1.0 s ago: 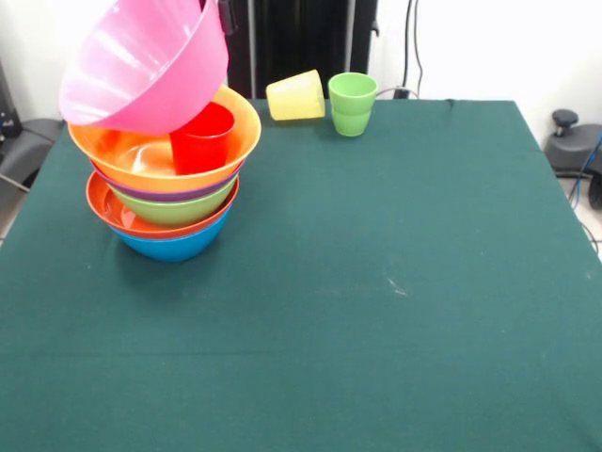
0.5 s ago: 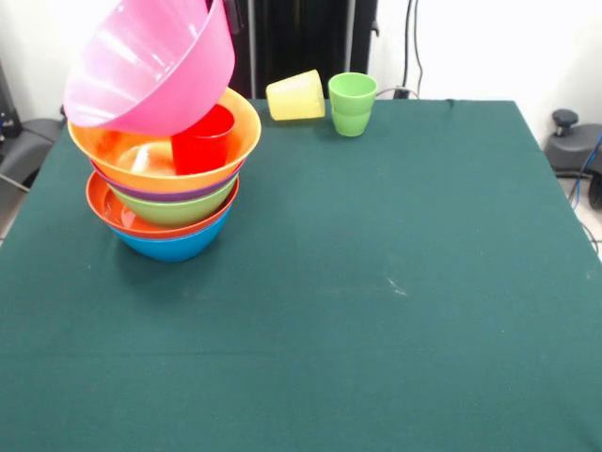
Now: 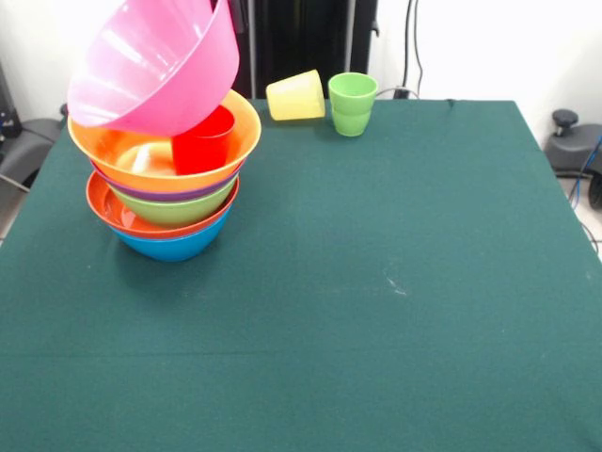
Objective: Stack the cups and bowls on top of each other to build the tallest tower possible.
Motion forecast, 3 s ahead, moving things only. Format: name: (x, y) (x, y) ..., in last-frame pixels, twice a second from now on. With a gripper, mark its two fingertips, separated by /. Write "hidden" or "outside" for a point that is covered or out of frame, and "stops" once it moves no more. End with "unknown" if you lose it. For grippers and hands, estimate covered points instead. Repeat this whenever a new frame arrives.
pink bowl: (156, 59) (149, 65) (134, 77) (134, 77) (135, 77) (141, 73) (144, 73)
gripper: (238, 31)/(238, 31) (229, 37)/(229, 37) (215, 54)/(215, 54) (217, 56)/(217, 56) (217, 56)/(217, 56) (219, 51)/(219, 51) (224, 47)/(224, 47)

